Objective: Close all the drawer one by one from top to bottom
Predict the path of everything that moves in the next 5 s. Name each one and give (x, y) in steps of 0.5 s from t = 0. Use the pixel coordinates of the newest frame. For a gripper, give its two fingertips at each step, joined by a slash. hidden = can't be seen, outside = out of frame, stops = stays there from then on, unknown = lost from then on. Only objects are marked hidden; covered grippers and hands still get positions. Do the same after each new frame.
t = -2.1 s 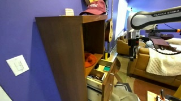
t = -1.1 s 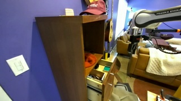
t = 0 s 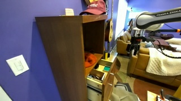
shallow wooden drawer with small items: (102, 74) (102, 74) (102, 74) (102, 74) (102, 74) (101, 73) (97, 73) (94, 71) (90, 70) stops
gripper: (134, 55)/(129, 56) (131, 58)/(125, 58) (129, 63)/(123, 61) (124, 65)/(117, 63) (118, 66)/(112, 64) (114, 67)/(109, 64) (109, 65)/(105, 62) (106, 64)/(102, 61) (103, 64)/(99, 61) (109, 60)/(104, 58) (123, 61)/(118, 62)

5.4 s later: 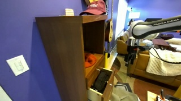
wooden drawer with black bag: (101, 85) (101, 85) (101, 85) (101, 85) (101, 85) (100, 85) (99, 85) (98, 84) stops
gripper: (132, 64)/(127, 66) (135, 69)/(131, 72) (130, 72)/(125, 73) (126, 74)/(120, 74) (121, 76)/(115, 74) (118, 76)/(111, 74) (113, 74)/(108, 71) (110, 74)/(105, 71) (110, 74)/(105, 70) (115, 70)/(110, 69) (119, 70)/(115, 69)

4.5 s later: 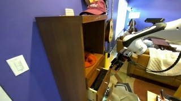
wooden drawer with black bag: (98, 84) (98, 84) (98, 84) (98, 84) (97, 84) (93, 82) (92, 82) stops
gripper: (115, 70)/(110, 69) (119, 70)/(115, 69) (120, 73)/(115, 73) (117, 76)/(112, 75) (114, 76)/(109, 75) (111, 74)/(106, 73) (111, 73)/(105, 72) (116, 73)/(111, 72) (128, 71)/(123, 71) (133, 73)/(127, 73) (133, 74)/(128, 74)

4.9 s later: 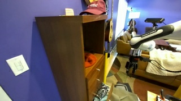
wooden drawer with patterned clothes: (103, 96) (103, 96) (103, 96) (103, 96) (103, 96) (102, 96) (101, 95) (98, 94) (95, 93) stops
gripper: (133, 73)/(128, 73) (135, 84)/(130, 85) (129, 90)/(126, 91) (123, 94)/(120, 96) (119, 91)/(116, 93) (117, 91)/(113, 92) (115, 92)/(110, 93) (110, 91)/(106, 90) (109, 91)/(104, 90) (109, 93)/(105, 91) (112, 89)/(108, 89)

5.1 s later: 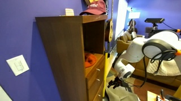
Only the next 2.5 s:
gripper: (113, 88)/(108, 88) (117, 83)/(112, 82) (121, 76)/(116, 75) (130, 72)/(124, 72) (134, 66)/(127, 66) (134, 61)/(127, 60)

